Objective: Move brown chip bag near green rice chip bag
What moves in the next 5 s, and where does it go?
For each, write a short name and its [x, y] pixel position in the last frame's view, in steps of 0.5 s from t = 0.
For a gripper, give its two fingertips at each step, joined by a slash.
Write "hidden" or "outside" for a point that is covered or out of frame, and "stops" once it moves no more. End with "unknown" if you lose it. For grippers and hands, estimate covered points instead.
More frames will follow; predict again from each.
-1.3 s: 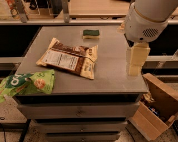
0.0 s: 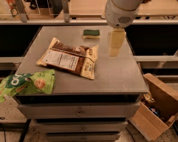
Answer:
brown chip bag: [70, 59] [70, 59] [70, 59] [69, 58] [69, 58] [68, 57] [68, 55] [67, 46] [62, 40] [54, 40] [44, 46]
robot gripper with beige fingers: [113, 55]/[104, 21] [101, 54]/[96, 23] [90, 58]/[88, 29] [84, 64]/[83, 40] [81, 66]/[80, 50] [80, 64]/[79, 53] [79, 60]/[78, 51] [77, 49]/[77, 40] [73, 42]/[72, 35] [67, 41]/[65, 34] [58, 45]/[56, 39]

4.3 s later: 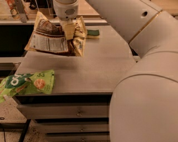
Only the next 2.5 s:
brown chip bag: [57, 38] [48, 44] [39, 50] [34, 53] [30, 54] [33, 57]
robot gripper with beige fingers: [70, 39]/[68, 32] [61, 44]/[59, 37] [53, 49]/[51, 43] [48, 52]/[45, 45] [43, 53]/[41, 46] [42, 52]/[36, 45]

